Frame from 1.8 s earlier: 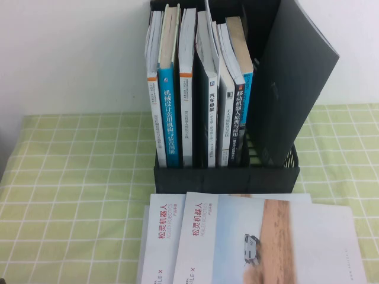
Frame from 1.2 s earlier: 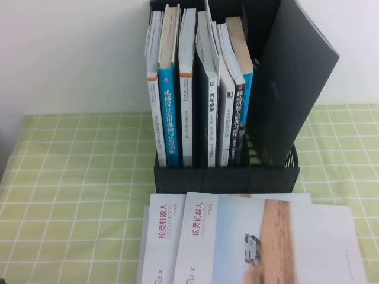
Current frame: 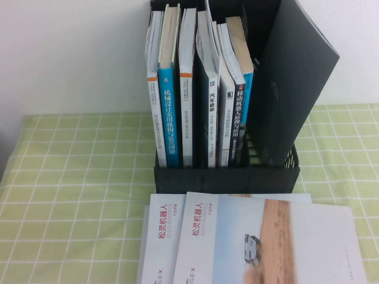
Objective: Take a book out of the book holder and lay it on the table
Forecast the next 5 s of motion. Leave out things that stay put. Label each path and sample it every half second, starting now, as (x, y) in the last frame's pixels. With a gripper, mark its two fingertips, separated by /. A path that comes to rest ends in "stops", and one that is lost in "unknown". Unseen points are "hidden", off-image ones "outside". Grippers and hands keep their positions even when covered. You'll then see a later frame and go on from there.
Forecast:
robot's left gripper: outside outside outside (109, 86)/(109, 85) (254, 79)/(254, 79) (297, 82)/(297, 82) (299, 96)/(299, 96) (300, 98)/(300, 98) (306, 92)/(306, 92) stops
robot's right gripper: outside outside outside outside (373, 111)/(373, 111) (345, 81)/(356, 79) (332, 87)/(345, 85) (314, 83)/(326, 82) (313, 70)/(332, 65) (318, 89)/(339, 81) (324, 102)/(346, 94)

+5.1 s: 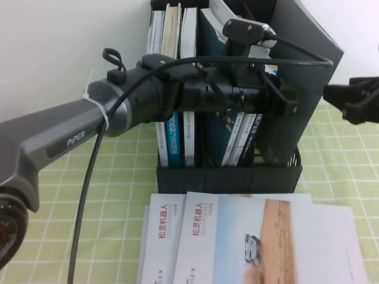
brochure with dark gray back and robot arm cover: (293, 77) (288, 80) (299, 62) (303, 49) (295, 84) (284, 146) (274, 200) (266, 225) (259, 246) stops
robot's left gripper: (306, 92)/(306, 92) (306, 92)/(306, 92) (307, 94)/(307, 94) (298, 32)/(298, 32) (185, 53)/(185, 53) (132, 179)/(132, 179) (124, 235)/(124, 235) (124, 235)/(124, 236) (121, 243)/(121, 243) (2, 275)/(2, 275) (4, 259)/(4, 259)
robot's right gripper: (323, 92)/(346, 86) (292, 78)/(306, 76) (294, 58)/(295, 57) outside outside (330, 163)/(330, 162) (238, 196)/(238, 196) (219, 245)/(219, 239) outside/(214, 247) outside outside

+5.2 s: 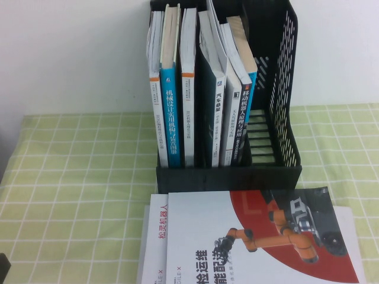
robot's left gripper: (8, 260)/(8, 260) outside outside outside outside stops

